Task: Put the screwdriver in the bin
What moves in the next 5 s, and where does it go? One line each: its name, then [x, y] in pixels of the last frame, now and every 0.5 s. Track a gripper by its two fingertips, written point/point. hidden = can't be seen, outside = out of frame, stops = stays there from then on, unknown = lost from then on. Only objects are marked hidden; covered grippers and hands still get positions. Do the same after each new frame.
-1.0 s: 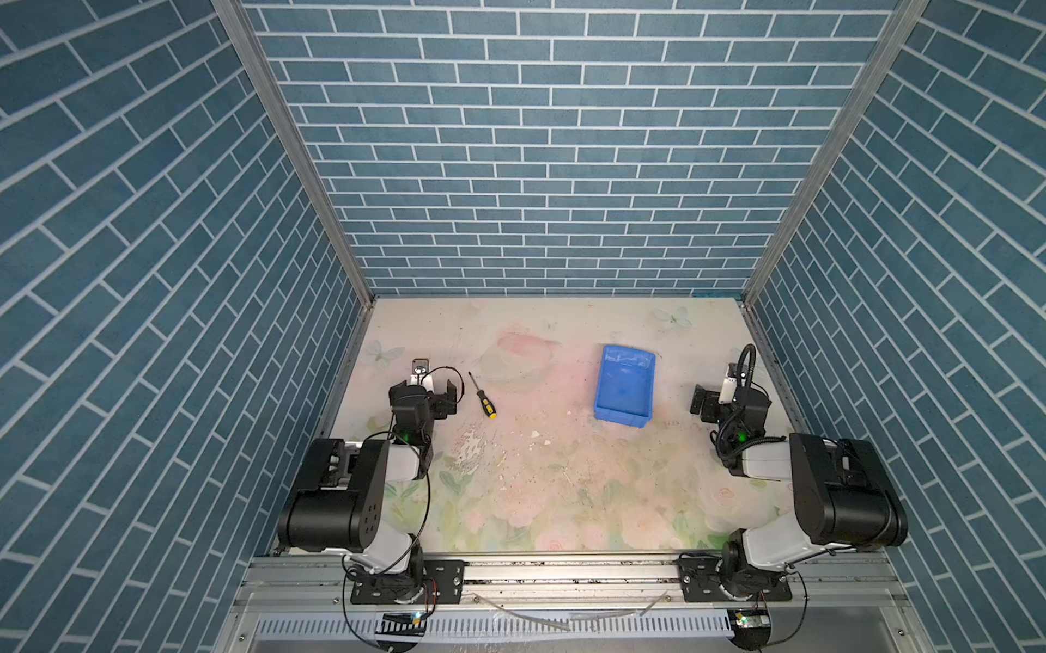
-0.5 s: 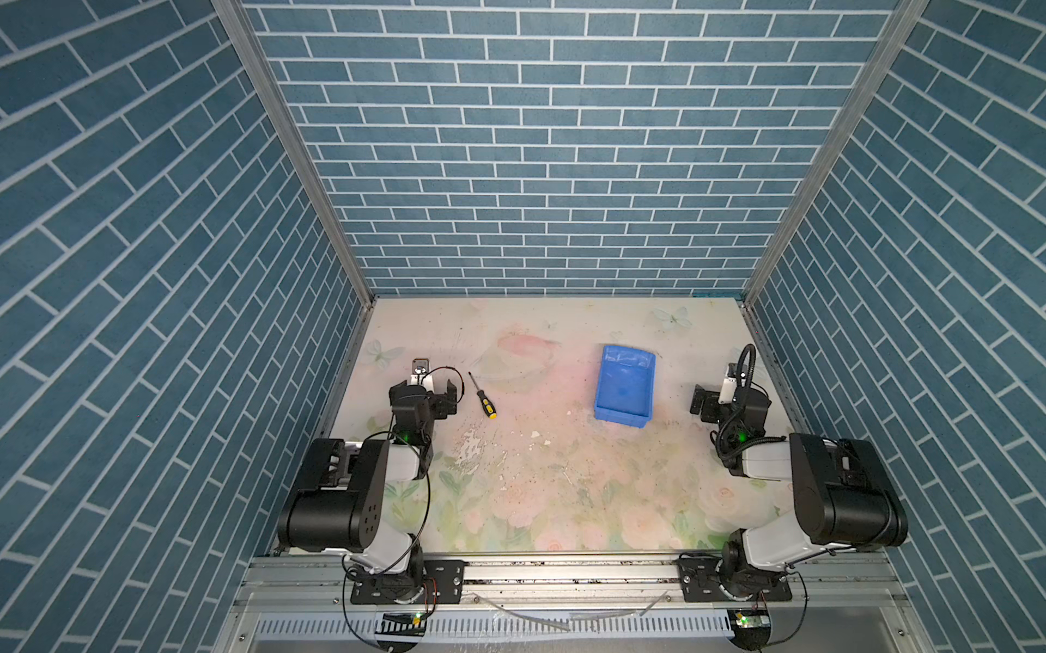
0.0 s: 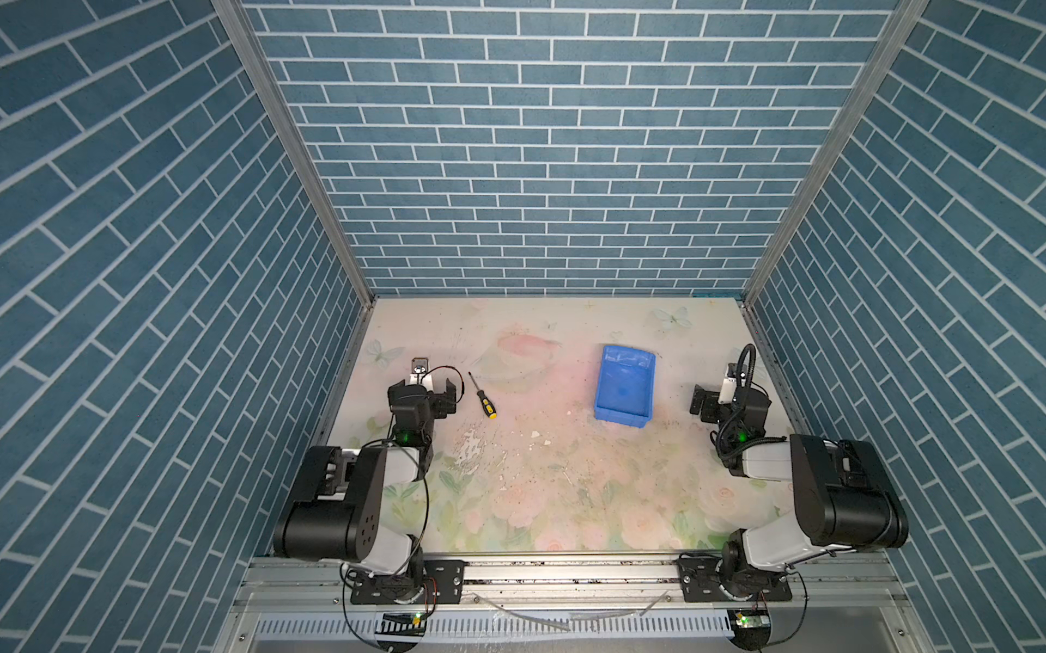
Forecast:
black and yellow screwdriver: [484, 397] [484, 397] [484, 397] [484, 397] [483, 398] [482, 398] [489, 368] [505, 346] [517, 334] [517, 332] [525, 335]
left gripper: [391, 389]/[454, 385] [408, 369]/[470, 366] [456, 369]/[489, 366] [468, 390]/[499, 383] [468, 404]/[494, 396] [476, 403]/[490, 398] [489, 379]/[498, 375] [506, 354]/[512, 360] [517, 339]/[521, 348] [519, 336]/[523, 345] [524, 334]/[531, 347]
right gripper: [696, 389]/[758, 393] [676, 371]/[736, 375] [610, 385]/[646, 374] [570, 408]/[602, 391] [565, 413]/[597, 395] [563, 410]/[594, 392] [547, 388]/[573, 366] [532, 369]/[552, 353] [520, 354]/[531, 342] [520, 353]/[526, 346] [527, 356]/[533, 349]

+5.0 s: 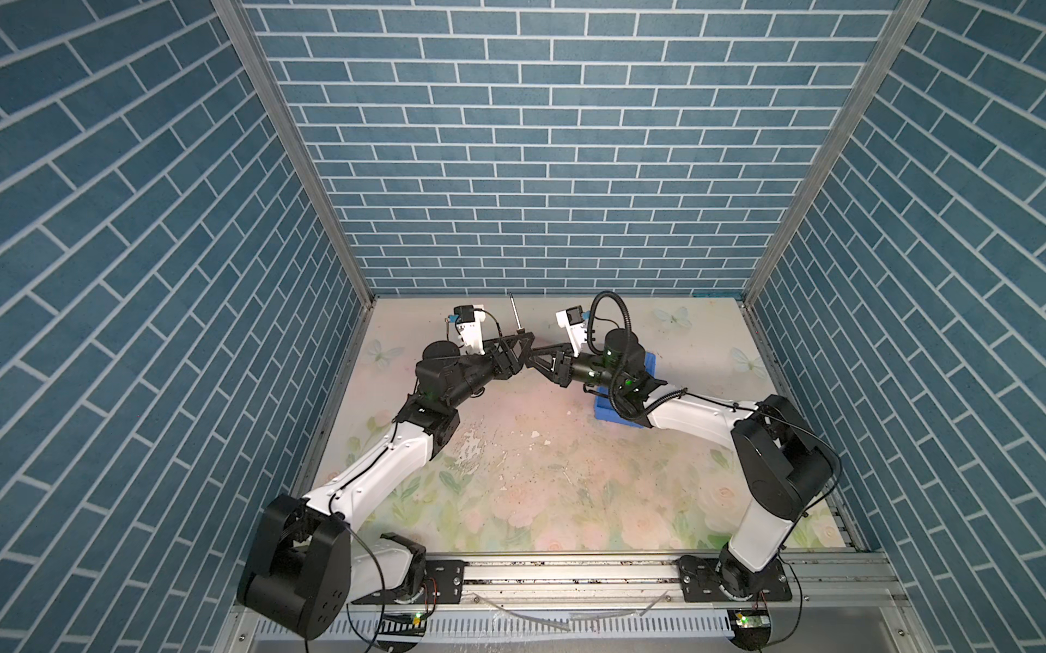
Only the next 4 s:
black and yellow screwdriver: [521, 335] [582, 335] [623, 358] [626, 379] [623, 383] stops
left gripper: [525, 333]/[529, 346] [513, 341]/[549, 356] [538, 380]/[572, 395] [554, 391]/[583, 413] [554, 392]/[580, 415] [541, 384]/[572, 405] [484, 379]/[531, 395] [402, 384]/[464, 388] [386, 385]/[448, 381]
right gripper: [523, 356]/[529, 349] [582, 358]/[588, 351] [619, 374]/[629, 371] [622, 392]/[632, 389] [620, 395]/[629, 392] [626, 372]/[661, 373] [657, 367]/[710, 371] [694, 385]/[755, 389] [703, 384]/[764, 393]

